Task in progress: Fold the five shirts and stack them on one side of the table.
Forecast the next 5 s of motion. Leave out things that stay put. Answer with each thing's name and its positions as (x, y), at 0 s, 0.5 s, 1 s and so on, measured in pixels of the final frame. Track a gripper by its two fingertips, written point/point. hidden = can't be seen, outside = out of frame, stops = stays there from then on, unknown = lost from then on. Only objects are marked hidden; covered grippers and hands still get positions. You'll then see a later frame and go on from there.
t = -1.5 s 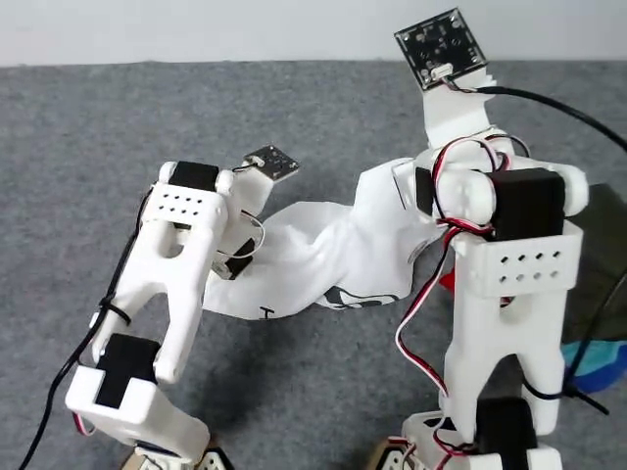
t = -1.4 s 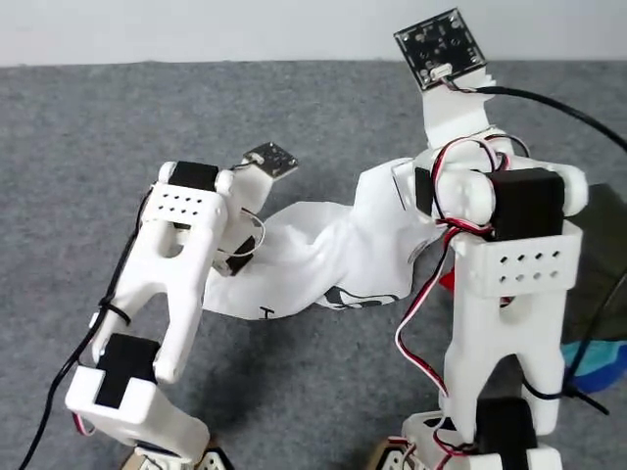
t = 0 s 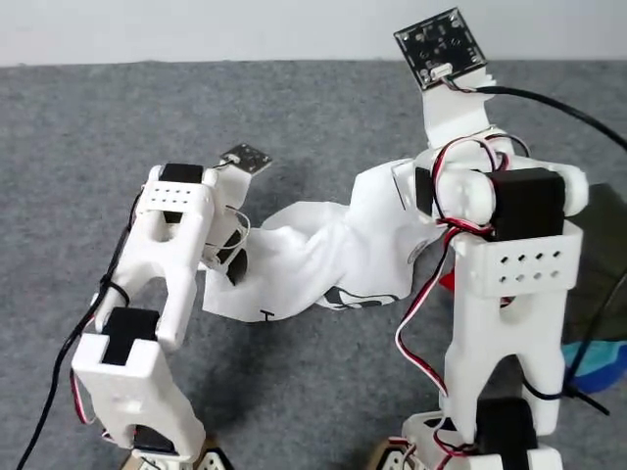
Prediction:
white printed T-shirt: (328, 251) (326, 222) (323, 194) (304, 149) (296, 109) (331, 90) (353, 181) (334, 236) (339, 275) (328, 289) (320, 288)
left gripper: (235, 285)/(228, 282) (216, 233)/(208, 230) (196, 181)/(188, 178) (170, 102)/(161, 100) (151, 34)/(142, 32) (162, 6)/(152, 4) (183, 152)/(174, 150) (143, 195)/(133, 192) (147, 260)/(137, 257) (174, 283)/(165, 280) (179, 276)/(171, 274)
right gripper: (419, 192)/(428, 189) (411, 140)/(421, 136) (403, 87)/(413, 83) (404, 45)/(415, 41) (417, 11)/(428, 7) (477, 8)/(489, 5) (477, 123)/(488, 120) (464, 253)/(478, 247) (462, 332)/(477, 323) (439, 315)/(451, 308) (410, 265)/(420, 260)

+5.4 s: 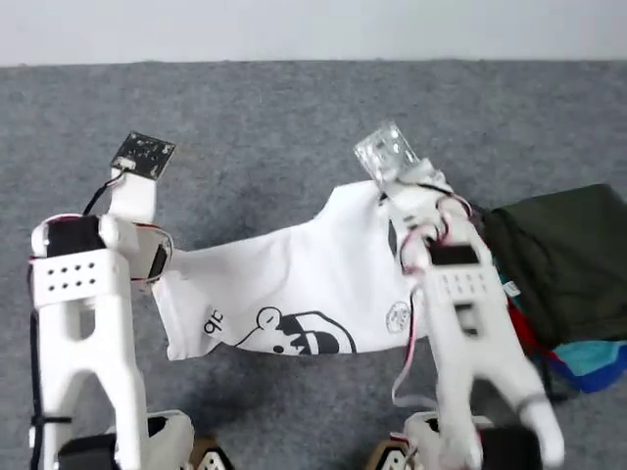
white printed T-shirt: (318, 280) (310, 276) (310, 274) (310, 274) (310, 274) (311, 273) (306, 272) stops
left gripper: (164, 265)/(156, 262) (169, 258)/(158, 256) (165, 221)/(133, 219) (182, 321)/(151, 311) (178, 348)/(157, 339) (170, 344)/(164, 341) (153, 317)/(146, 313) (133, 296)/(113, 291) (142, 273)/(114, 269) (165, 253)/(139, 251) (184, 236)/(161, 234)
right gripper: (389, 198)/(399, 194) (378, 205)/(391, 200) (376, 190)/(404, 182) (391, 261)/(419, 253) (411, 323)/(439, 314) (408, 332)/(423, 326) (425, 325)/(434, 323) (430, 323)/(438, 322) (425, 321)/(440, 317) (419, 305)/(441, 299) (417, 280)/(442, 273)

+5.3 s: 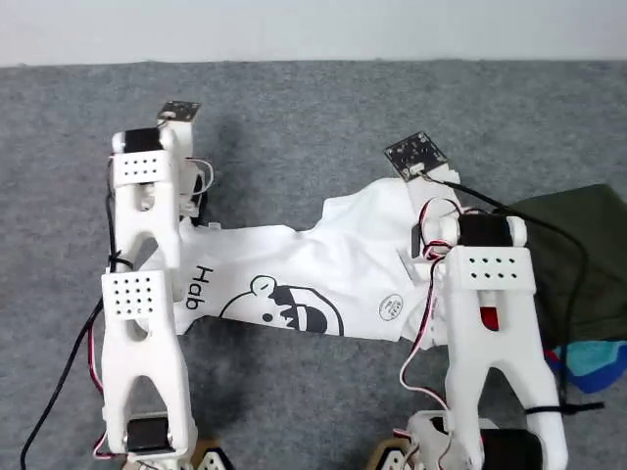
white printed T-shirt: (303, 273) (303, 273) (303, 270) (304, 265) (298, 215) (302, 192) (313, 186) (310, 257) (289, 231) (278, 229) (280, 259)
left gripper: (196, 225)/(174, 224) (189, 224)/(182, 224) (189, 224)/(182, 224) (189, 219)/(182, 219) (148, 154)/(139, 154) (85, 117)/(76, 118) (8, 101)/(0, 102) (5, 121)/(0, 123) (73, 126)/(66, 128) (120, 160)/(112, 160) (131, 216)/(123, 215)
right gripper: (416, 264)/(442, 258) (383, 207)/(408, 200) (374, 193)/(384, 190) (389, 170)/(397, 168) (406, 99)/(415, 96) (469, 54)/(481, 50) (563, 27)/(580, 23) (534, 17)/(550, 13) (446, 37)/(458, 34) (396, 83)/(405, 80) (405, 181)/(414, 178)

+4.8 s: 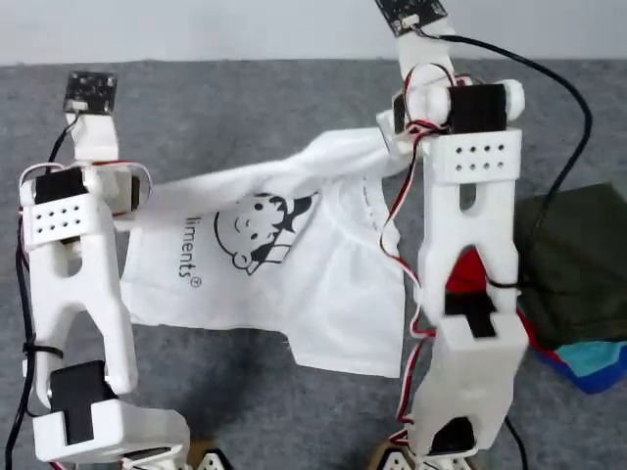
white printed T-shirt: (280, 250) (279, 274) (278, 278) (273, 280) (274, 282) (274, 282) (274, 282) (275, 281) (281, 279) (283, 278) (288, 277)
left gripper: (128, 206)/(121, 206) (135, 231)/(127, 230) (133, 251)/(126, 250) (129, 285)/(122, 285) (139, 273)/(112, 272) (160, 220)/(132, 221) (173, 228)/(150, 228) (174, 234)/(163, 234) stops
right gripper: (401, 133)/(409, 130) (412, 252)/(421, 249) (394, 310)/(403, 306) (383, 334)/(391, 330) (381, 334)/(402, 325) (383, 236)/(407, 228) (365, 214)/(385, 208) (371, 212)/(379, 210) (395, 211)/(403, 209) (397, 213)/(405, 211) (416, 216)/(424, 215)

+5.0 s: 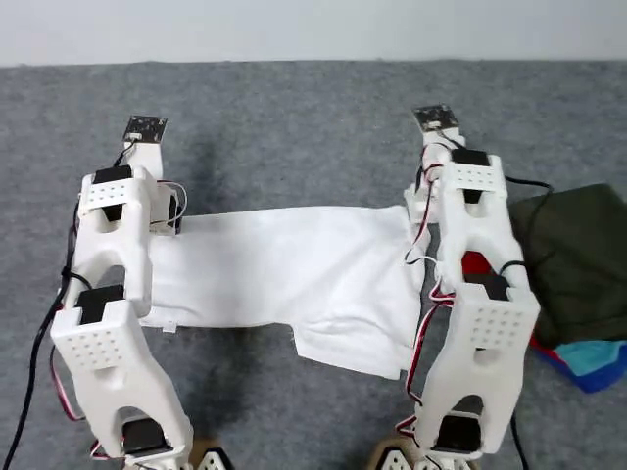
left gripper: (175, 234)/(164, 234) (175, 234)/(164, 234) (169, 226)/(157, 226) (161, 215)/(148, 215) (153, 205)/(140, 205) (156, 209)/(143, 209) (156, 209)/(143, 209) (156, 209)/(143, 209) (156, 209)/(143, 209) (160, 214)/(145, 214) (163, 218)/(147, 218)
right gripper: (416, 216)/(424, 215) (405, 214)/(423, 212) (398, 255)/(418, 253) (393, 307)/(411, 306) (387, 358)/(404, 358) (387, 339)/(406, 339) (389, 348)/(407, 350) (378, 351)/(397, 352) (353, 372)/(362, 374) (370, 379)/(381, 383) (380, 383)/(396, 389)

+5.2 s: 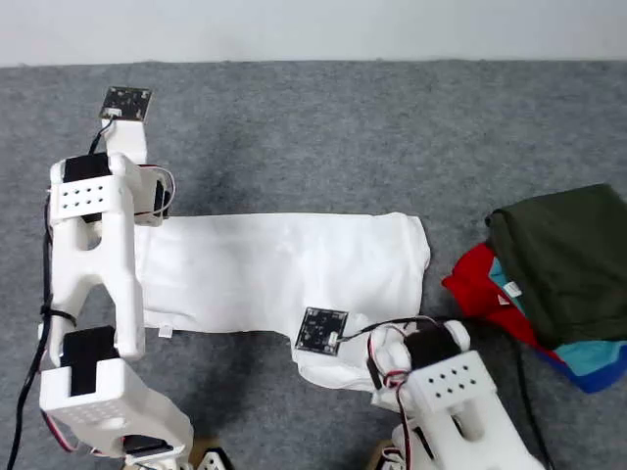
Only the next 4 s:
white printed T-shirt: (286, 284) (286, 284) (284, 279) (283, 276) (281, 273) (280, 270) (279, 270) (280, 270) (295, 268)
left gripper: (163, 218)/(147, 218) (163, 218)/(147, 218) (163, 218)/(147, 218) (163, 218)/(146, 218) (163, 218)/(144, 218) (161, 226)/(140, 227) (152, 265)/(126, 270) (150, 283)/(133, 287) (190, 258)/(183, 258)
right gripper: (379, 385)/(398, 390) (380, 379)/(388, 380) (383, 342)/(391, 343) (386, 317)/(397, 315) (389, 292)/(403, 287) (392, 272)/(408, 265) (394, 269)/(410, 262) (395, 269)/(411, 261) (400, 270)/(416, 263)

